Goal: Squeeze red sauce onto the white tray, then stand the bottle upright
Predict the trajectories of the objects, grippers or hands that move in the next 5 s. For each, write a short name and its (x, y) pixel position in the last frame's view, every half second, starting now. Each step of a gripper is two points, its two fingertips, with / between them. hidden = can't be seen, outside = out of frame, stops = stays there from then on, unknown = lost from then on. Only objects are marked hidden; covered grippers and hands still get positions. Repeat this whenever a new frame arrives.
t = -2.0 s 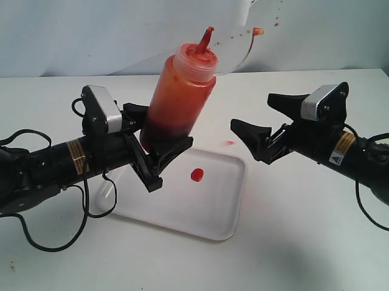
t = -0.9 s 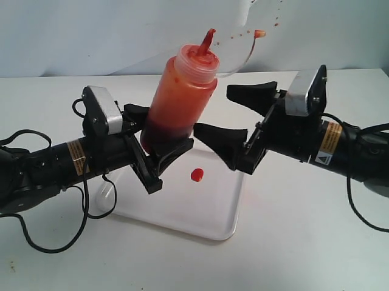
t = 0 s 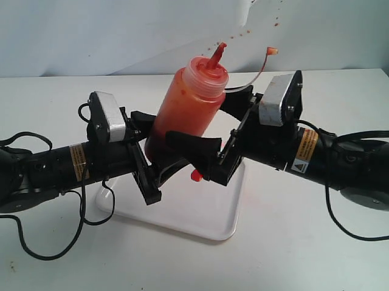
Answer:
red sauce squeeze bottle: (187, 110) (189, 114) (191, 119) (194, 124) (203, 113) (211, 93) (209, 73) (206, 72) (217, 92) (207, 99) (206, 100)
robot's left gripper: (180, 122)/(197, 153) (182, 124)/(199, 156) (191, 126)/(204, 160) (191, 127)/(205, 161) (188, 113)/(210, 161) (185, 114)/(208, 160) (133, 101)/(166, 130) (99, 98)/(134, 120) stops
robot's right gripper: (166, 136)/(199, 95) (161, 130)/(194, 94) (166, 123)/(190, 97) (165, 125)/(189, 98) (165, 134)/(188, 106) (205, 83)/(237, 68) (199, 45)/(232, 32) (188, 71)/(215, 61) (200, 89)/(226, 82) (189, 100)/(212, 86) (189, 100)/(212, 87)

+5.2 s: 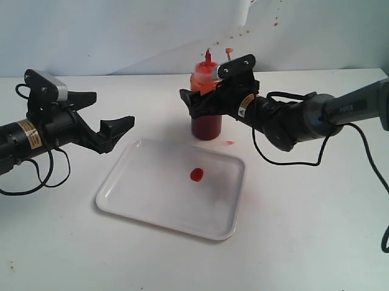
robot's left gripper: (99, 98)/(134, 120) (99, 98)/(134, 120) (99, 98)/(134, 120) (99, 98)/(134, 120) (99, 98)/(134, 120) (119, 111)/(119, 112) (128, 103)/(128, 103) (122, 88)/(122, 88) (95, 89)/(95, 89) (76, 77)/(76, 77) (68, 89)/(68, 89)
robot's right gripper: (183, 93)/(220, 79) (190, 106)/(229, 90) (183, 115)/(221, 96) (194, 120)/(233, 99) (209, 141)/(247, 114) (227, 136)/(236, 130) (320, 122)/(320, 122) (319, 119)/(319, 119) (303, 124)/(303, 124) stops

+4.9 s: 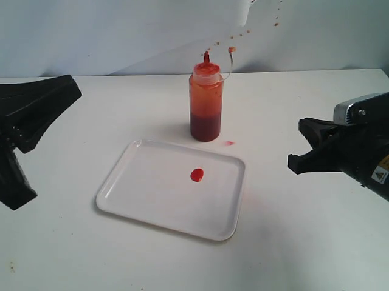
robot's left gripper: (74, 82)/(74, 82) outside outside outside outside outside outside stops
robot's right gripper: (303, 124)/(303, 124) (303, 124)/(303, 124) (303, 124)/(303, 124) (303, 124)/(303, 124) (303, 124)/(303, 124) (303, 124)/(303, 124) (303, 123)/(303, 123) (303, 123)/(303, 123) (304, 123)/(304, 123) (337, 84)/(337, 84) outside

